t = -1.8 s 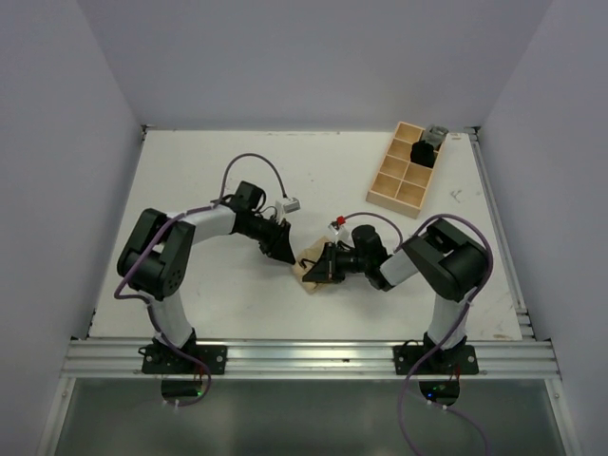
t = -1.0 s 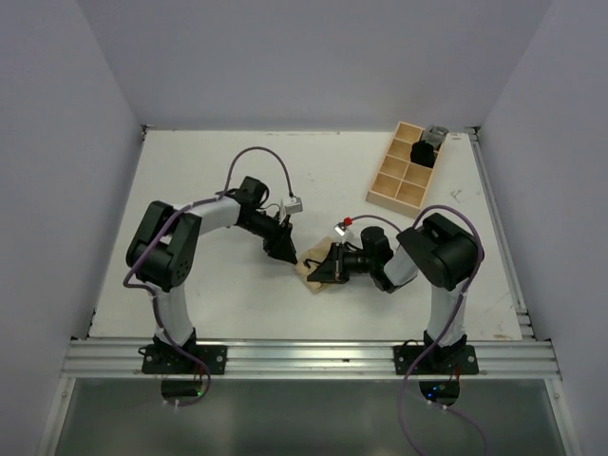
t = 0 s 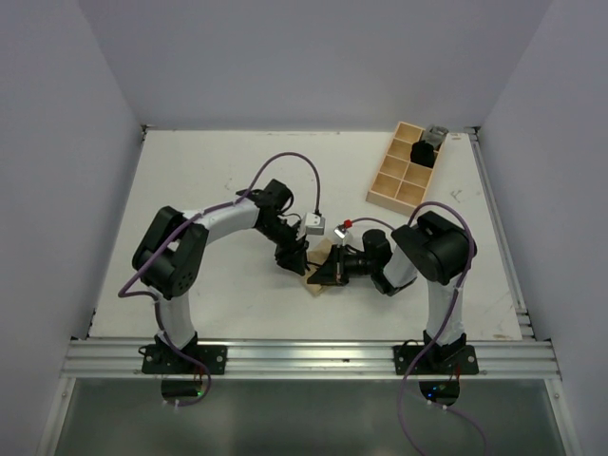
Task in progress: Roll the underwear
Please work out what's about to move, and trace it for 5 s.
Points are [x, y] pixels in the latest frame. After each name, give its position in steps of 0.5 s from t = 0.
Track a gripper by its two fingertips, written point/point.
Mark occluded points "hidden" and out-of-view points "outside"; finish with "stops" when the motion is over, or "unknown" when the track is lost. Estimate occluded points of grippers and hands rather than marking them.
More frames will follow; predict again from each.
beige underwear with dark trim: [321, 267] [322, 268] [324, 268] [327, 268] [331, 269] [334, 270] stops
robot's left gripper: [307, 262]/[305, 274] [306, 268]/[304, 278] [306, 274]/[305, 276] [310, 275]/[310, 276] [317, 277]/[317, 278] [322, 280]/[322, 281] stops
robot's right gripper: [308, 281]/[308, 281] [308, 282]/[308, 282] [308, 281]/[309, 282] [312, 281]/[314, 282] [324, 279]/[330, 280] [338, 282]/[348, 280] [331, 288]/[345, 280] [319, 295]/[333, 283] [320, 292]/[332, 279] [325, 295]/[336, 283] [329, 295]/[333, 291]

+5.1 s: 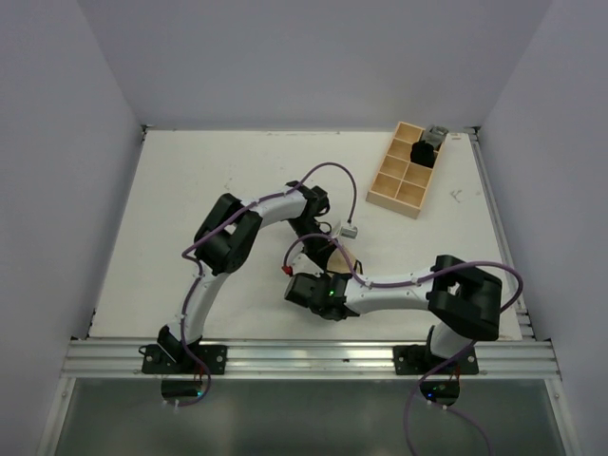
beige underwear with dark trim: [338, 271] [335, 274] [325, 278] [325, 280] [324, 282] [324, 284] [322, 287] [304, 285] [293, 281] stops
robot's left gripper: [323, 280]/[323, 281] [303, 243]/[306, 246] [286, 241]/[289, 244] [293, 252]/[294, 256] [305, 257]/[304, 262] [311, 271]/[309, 277] [307, 272]/[304, 281] [280, 263]/[281, 265] [263, 237]/[267, 242] [273, 260]/[275, 266] [275, 261]/[276, 267]
robot's right gripper: [330, 294]/[332, 292] [321, 294]/[324, 292] [316, 295]/[319, 293] [316, 295]/[318, 294] [316, 299]/[317, 299] [314, 302]/[316, 302] [314, 305]/[316, 305] [301, 305]/[302, 305] [291, 297]/[292, 297] [290, 295]/[291, 295] [293, 292]/[294, 292]

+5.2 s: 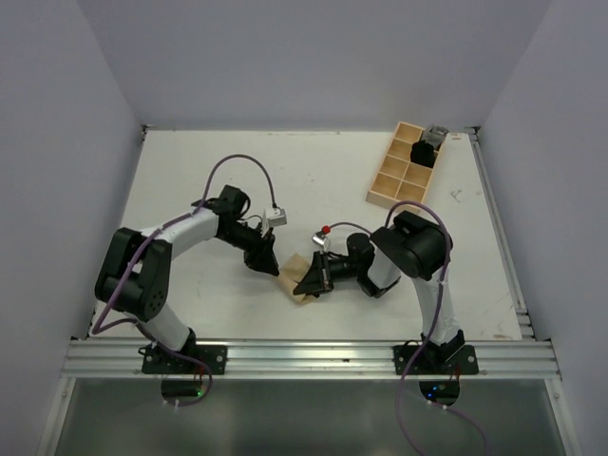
robot's left gripper: [279, 267]/[280, 273] [291, 277]/[291, 282] [293, 276]/[293, 282] [295, 274]/[294, 280] [299, 280]/[299, 283] [300, 282]/[300, 284] [303, 282]/[303, 284] [303, 282]/[303, 284] [303, 282]/[303, 284] [299, 278]/[299, 279] [286, 258]/[288, 260]
robot's right gripper: [294, 292]/[295, 293] [298, 295]/[299, 295] [302, 298]/[303, 298] [302, 299]/[303, 299] [307, 297]/[310, 297] [326, 294]/[335, 291] [313, 295]/[327, 279] [302, 302]/[314, 282] [306, 302]/[313, 287] [309, 297]/[310, 296] [307, 301]/[308, 300]

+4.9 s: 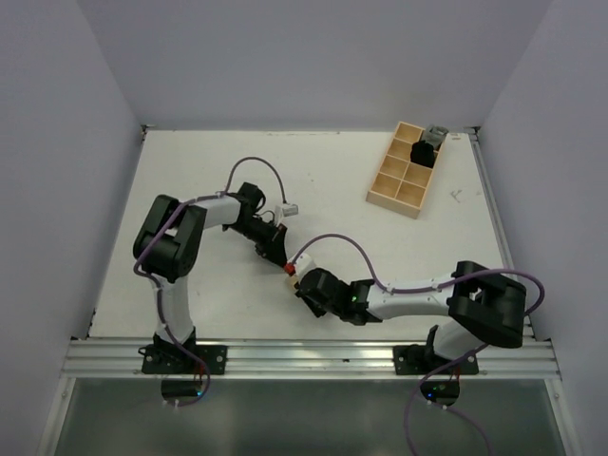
robot's left gripper: [288, 266]/[289, 267] [263, 208]/[284, 216] [249, 189]/[269, 193] [256, 230]/[276, 234] [275, 262]/[292, 270] [279, 271]/[294, 280] [287, 272]/[297, 280] [293, 281]/[295, 282] [298, 279]/[298, 280] stops
robot's right gripper: [307, 300]/[308, 299] [301, 306]/[302, 305] [302, 308]/[303, 308] [303, 306]/[304, 306] [303, 303]/[304, 303] [304, 304]/[305, 304] [303, 304]/[304, 304] [302, 306]/[304, 305] [310, 304]/[319, 302] [317, 298]/[332, 291] [307, 297]/[321, 284]

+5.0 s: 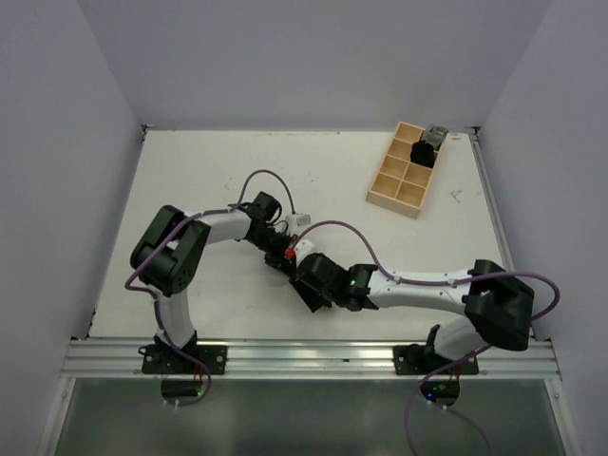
beige underwear with dark trim: [310, 288] [308, 284] [307, 284] [306, 286] [299, 287] [294, 289] stops
robot's left gripper: [297, 278]/[297, 278] [298, 278]/[298, 278] [299, 276]/[299, 276] [278, 252]/[294, 254] [266, 259]/[284, 261] [267, 269]/[284, 271] [276, 279]/[294, 280] [273, 276]/[292, 277] [278, 276]/[297, 276] [256, 244]/[278, 246] [245, 216]/[268, 207]
robot's right gripper: [307, 297]/[321, 284] [297, 298]/[308, 284] [302, 297]/[310, 287] [304, 290]/[308, 286] [295, 289]/[298, 288] [288, 292]/[293, 291] [290, 293]/[292, 292] [290, 294]/[292, 293] [293, 296]/[298, 294] stops

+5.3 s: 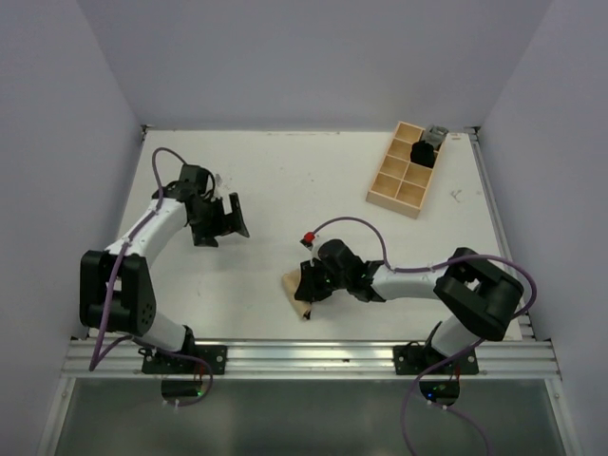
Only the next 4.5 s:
robot's left gripper: [219, 244]/[247, 235] [234, 235]/[262, 233] [269, 278]/[288, 281] [284, 283]/[296, 285] [294, 290]/[294, 290] [295, 289]/[295, 289] [296, 289]/[296, 289] [296, 289]/[296, 289] [286, 281]/[295, 280] [251, 269]/[264, 266]
robot's right gripper: [297, 296]/[299, 295] [296, 298]/[299, 297] [298, 304]/[300, 303] [296, 305]/[298, 304] [298, 304]/[304, 302] [313, 309]/[325, 300] [296, 305]/[309, 291] [299, 309]/[308, 296] [301, 306]/[306, 301] [292, 301]/[297, 298]

